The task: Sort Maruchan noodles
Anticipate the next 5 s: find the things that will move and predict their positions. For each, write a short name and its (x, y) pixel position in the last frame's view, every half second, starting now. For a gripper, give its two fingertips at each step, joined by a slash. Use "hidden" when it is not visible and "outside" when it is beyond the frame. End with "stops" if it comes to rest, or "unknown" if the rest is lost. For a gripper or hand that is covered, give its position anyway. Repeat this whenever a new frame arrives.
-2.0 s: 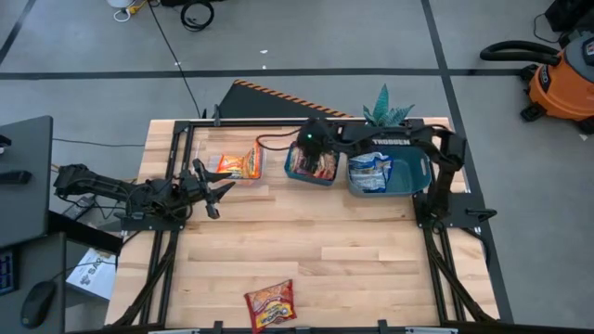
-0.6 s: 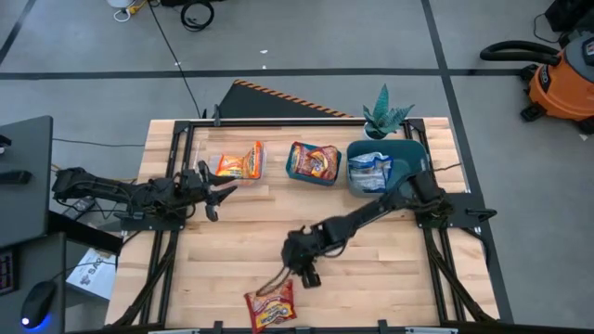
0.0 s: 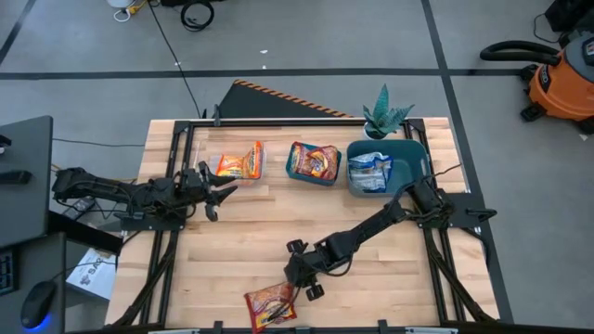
red Maruchan noodle packet: (271, 305) (271, 306) (276, 263) (280, 220) (294, 173) (306, 155) (310, 157) (313, 159) (311, 162) (308, 164) (307, 163)
robot's right gripper: (294, 284)/(291, 275) (290, 286)/(287, 279) (288, 280)/(288, 279) (278, 230)/(278, 230) (291, 158)/(291, 158) (320, 144)/(320, 144) (317, 161)/(318, 160) (309, 142)/(312, 137) (299, 152)/(302, 148) (294, 144)/(297, 139) (321, 185)/(323, 179)

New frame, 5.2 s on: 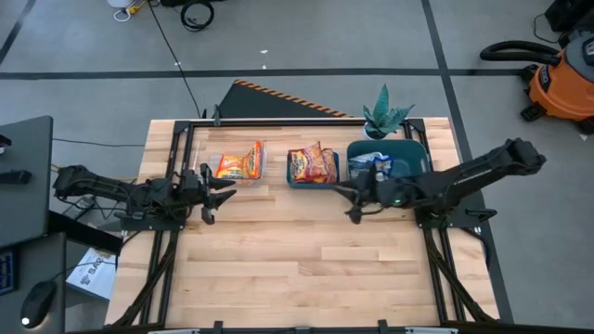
robot's right gripper: (333, 190)/(335, 184) (354, 186)/(354, 182) (365, 188)/(364, 184) (369, 186)/(369, 183) stops

